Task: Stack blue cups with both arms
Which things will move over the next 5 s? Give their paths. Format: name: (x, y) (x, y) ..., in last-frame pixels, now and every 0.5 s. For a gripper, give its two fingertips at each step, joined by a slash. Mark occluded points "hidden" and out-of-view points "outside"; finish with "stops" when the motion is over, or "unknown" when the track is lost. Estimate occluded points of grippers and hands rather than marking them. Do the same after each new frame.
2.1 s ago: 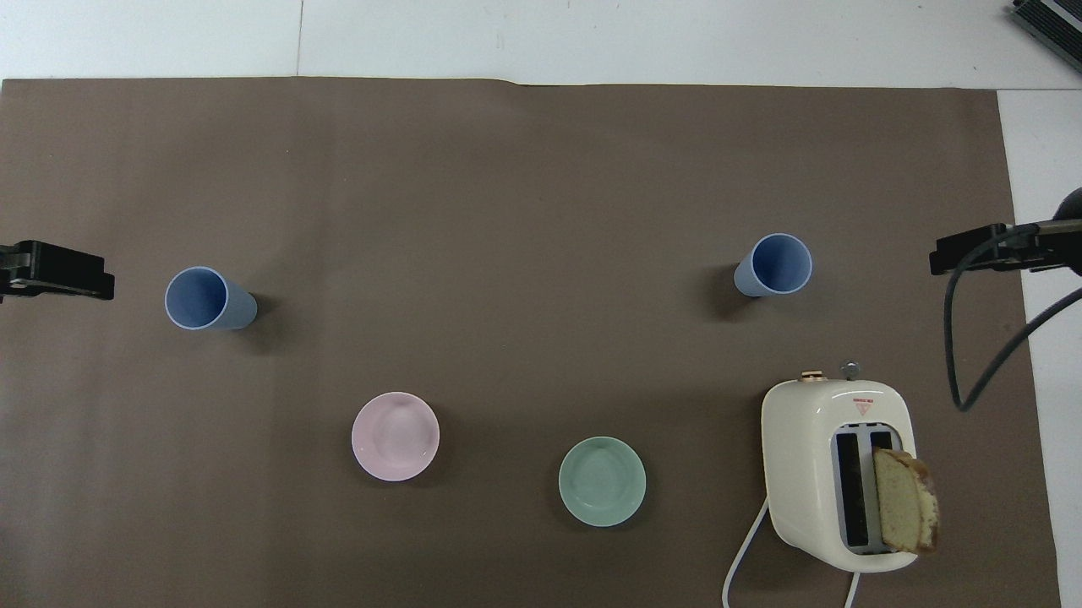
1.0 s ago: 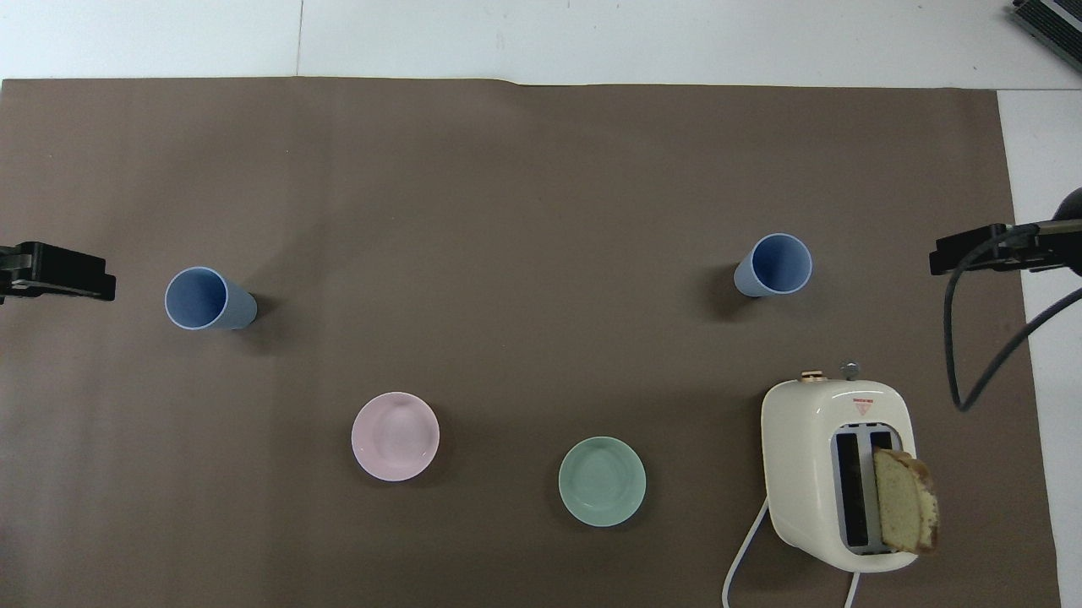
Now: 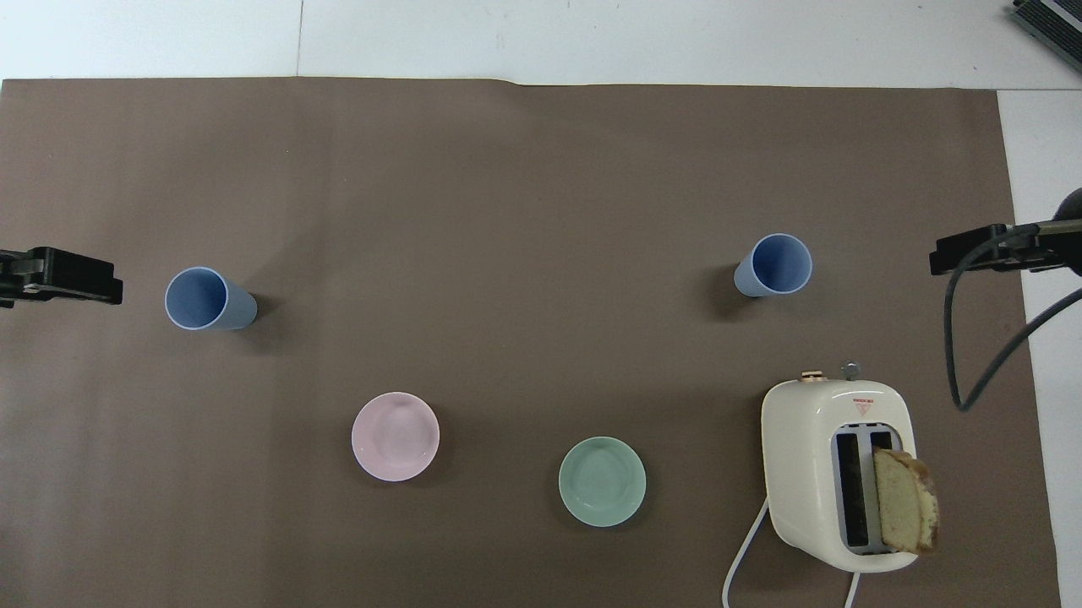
blue cup: (208, 299) (208, 299) (208, 299) (208, 299) (199, 269) (242, 233) (360, 225) (436, 242) (505, 270) stops
robot's left gripper: (110, 281)/(12, 288) (123, 273)/(43, 288) (183, 276)/(118, 294) (193, 281)/(136, 299) (171, 283)/(167, 285) (177, 225)/(174, 227) (375, 239)/(371, 241) (473, 271)/(470, 273) (476, 276)/(473, 278) (486, 273)/(467, 281) (471, 235)/(413, 264)

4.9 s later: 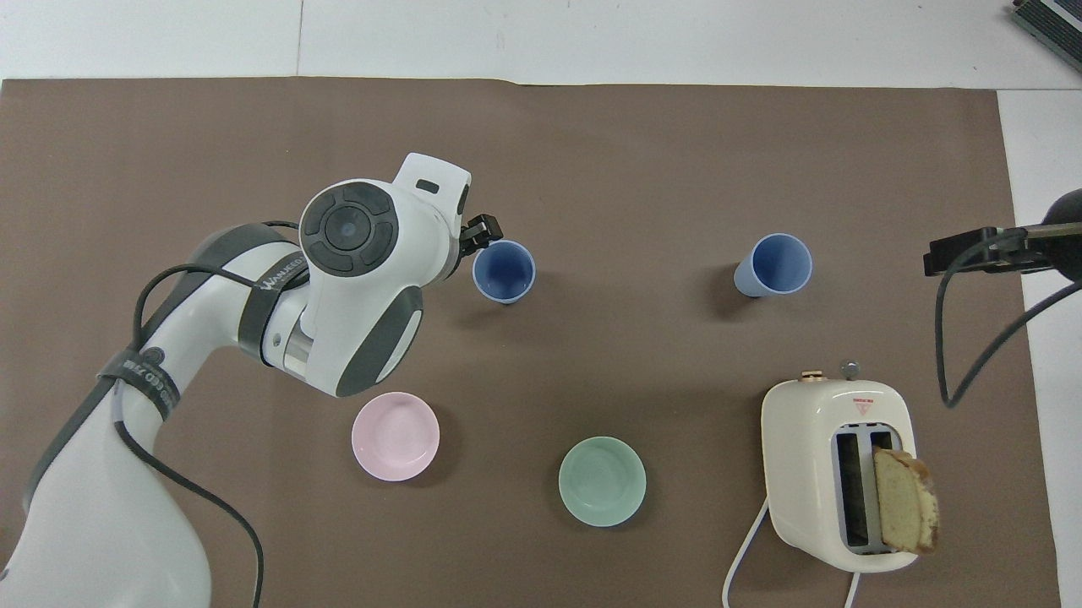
blue cup: (774, 265) (774, 265) (774, 265) (774, 265) (775, 263) (758, 248) (711, 221) (643, 219) (562, 238) (514, 249) (511, 253)
robot's left gripper: (482, 244)/(428, 271) (383, 210)/(315, 241) (266, 224)/(186, 243) (166, 266)/(78, 266) (104, 283)/(0, 282) (93, 289)/outside (104, 288)/outside stops
robot's right gripper: (1025, 263)/(934, 266) (947, 264)/(870, 266) (871, 257)/(806, 261) (844, 257)/(783, 261) (819, 260)/(787, 262) (799, 253)/(795, 253) (736, 225)/(732, 224) (623, 241)/(619, 240) (580, 254)/(576, 253) (551, 255)/(547, 254) (548, 261)/(544, 260)

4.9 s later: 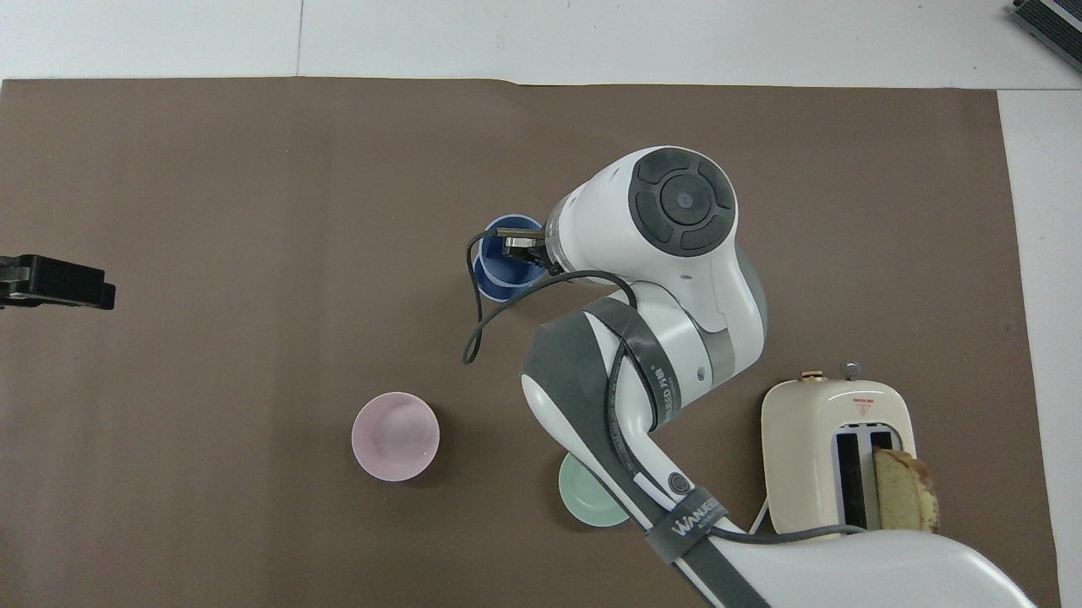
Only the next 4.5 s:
robot's right gripper: (548, 259)/(544, 259) (542, 269)/(538, 268) (539, 271)/(535, 271) (559, 271)/(519, 266) (597, 248)/(532, 236) (725, 193)/(654, 170) (871, 180)/(788, 170) (959, 213)/(863, 209) (1004, 231)/(904, 233) (1002, 234)/(903, 237)

